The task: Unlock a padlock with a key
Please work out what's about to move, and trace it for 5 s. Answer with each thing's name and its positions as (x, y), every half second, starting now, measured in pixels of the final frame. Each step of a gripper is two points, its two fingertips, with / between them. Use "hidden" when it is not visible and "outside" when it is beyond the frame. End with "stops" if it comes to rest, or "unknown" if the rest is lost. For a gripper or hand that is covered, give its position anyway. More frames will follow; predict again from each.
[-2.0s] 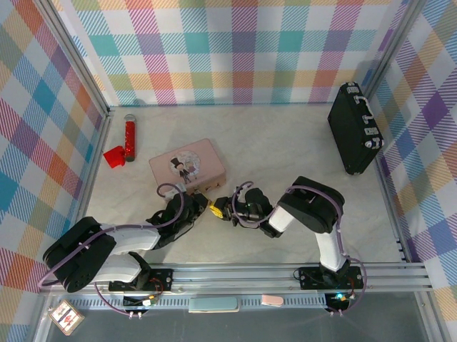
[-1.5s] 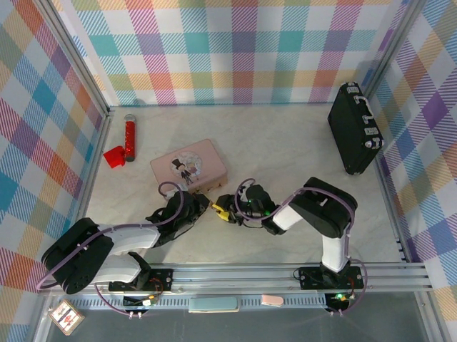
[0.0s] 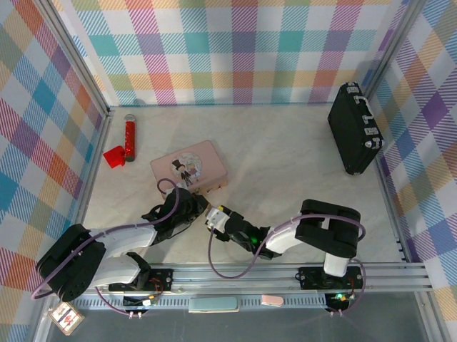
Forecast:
robot's left gripper: (204, 198)/(205, 197) (204, 199)/(205, 198) (204, 199)/(205, 198) (204, 199)/(205, 198) (204, 198)/(205, 198) (204, 198)/(205, 197) (204, 196)/(206, 195) (205, 195)/(206, 194) (208, 197)/(209, 196) (204, 197)/(211, 191) (181, 192)/(193, 185)
robot's right gripper: (211, 217)/(218, 208) (212, 211)/(217, 206) (212, 210)/(214, 206) (212, 210)/(213, 207) (213, 209)/(214, 207) (213, 208)/(215, 206) (215, 206)/(215, 205) (215, 205)/(215, 205) (217, 208)/(217, 208) (221, 207)/(222, 207) (223, 206)/(224, 206)

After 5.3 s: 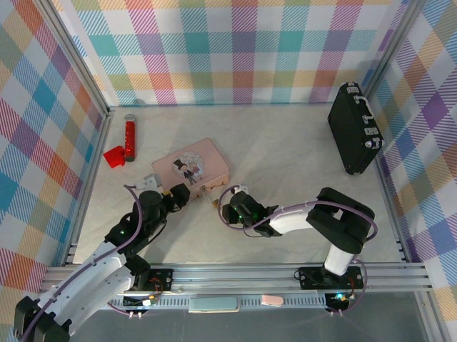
small key: (219, 209) (219, 209) (219, 209) (218, 208) (218, 207) (217, 208) (215, 209) (214, 208) (212, 207) (208, 206) (207, 202)
robot's left gripper: (166, 189)/(181, 183) (147, 188)/(165, 180) (153, 190)/(170, 182) (155, 189)/(171, 181) (157, 190)/(173, 182) (159, 190)/(175, 182) (161, 192)/(174, 183) (163, 193)/(176, 184) (172, 191)/(185, 183) stops
robot's right gripper: (225, 207)/(228, 207) (222, 201)/(229, 199) (212, 189)/(217, 186) (208, 194)/(213, 191) (208, 196)/(210, 194) (208, 196)/(208, 195) (207, 194)/(207, 194) (210, 192)/(210, 192) (212, 190)/(212, 190) (213, 188)/(213, 188) (213, 185)/(213, 185)

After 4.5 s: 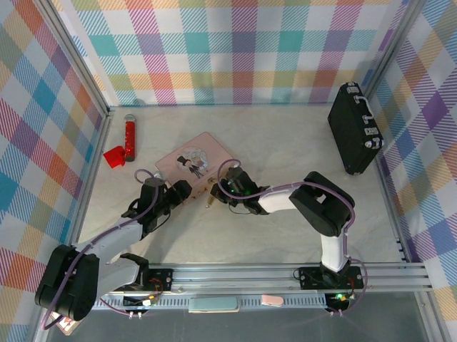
brass padlock: (211, 197) (211, 193) (211, 190) (211, 187) (212, 185) (213, 184) (216, 183) (221, 182) (226, 181) (241, 187) (260, 195)
small key: (208, 206) (207, 202) (206, 199) (208, 196) (209, 193) (210, 192) (213, 191) (217, 190) (220, 189) (238, 196) (259, 204)
robot's left gripper: (174, 192)/(186, 183) (174, 192)/(187, 183) (175, 190)/(188, 182) (175, 190)/(188, 182) (175, 190)/(188, 182) (175, 190)/(187, 182) (172, 192)/(185, 183) (173, 192)/(186, 184) (173, 192)/(186, 183) (164, 192)/(180, 184) (149, 195)/(169, 188)
robot's right gripper: (213, 188)/(213, 188) (213, 186)/(213, 186) (214, 183)/(214, 183) (217, 180)/(217, 180) (218, 179)/(218, 179) (221, 178)/(221, 178) (223, 178)/(223, 178) (224, 177)/(224, 177) (227, 176)/(227, 176) (247, 174)/(247, 174) (263, 184)/(263, 184)

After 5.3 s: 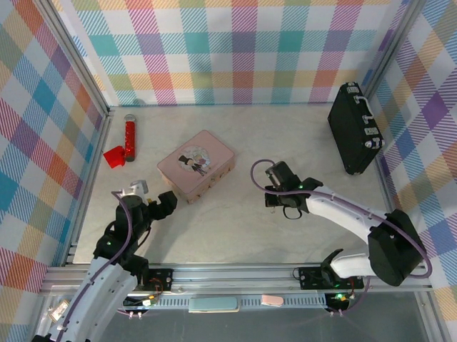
pink box: (196, 166) (196, 166) (196, 166) (196, 166) (196, 166) (196, 166) (196, 166) (198, 165) (205, 162) stops
robot's left gripper: (147, 197)/(168, 191) (146, 197)/(167, 191) (146, 198)/(168, 192) (146, 198)/(168, 191) (147, 198)/(168, 191) (145, 196)/(166, 189) (121, 182)/(147, 169) (120, 178)/(145, 168) (134, 170)/(160, 165) stops
robot's right gripper: (274, 193)/(274, 193) (278, 192)/(278, 192) (270, 190)/(270, 190) (267, 189)/(267, 189) (267, 187)/(267, 187) (266, 179)/(276, 178) (278, 159)/(305, 157) (307, 160)/(333, 162) stops

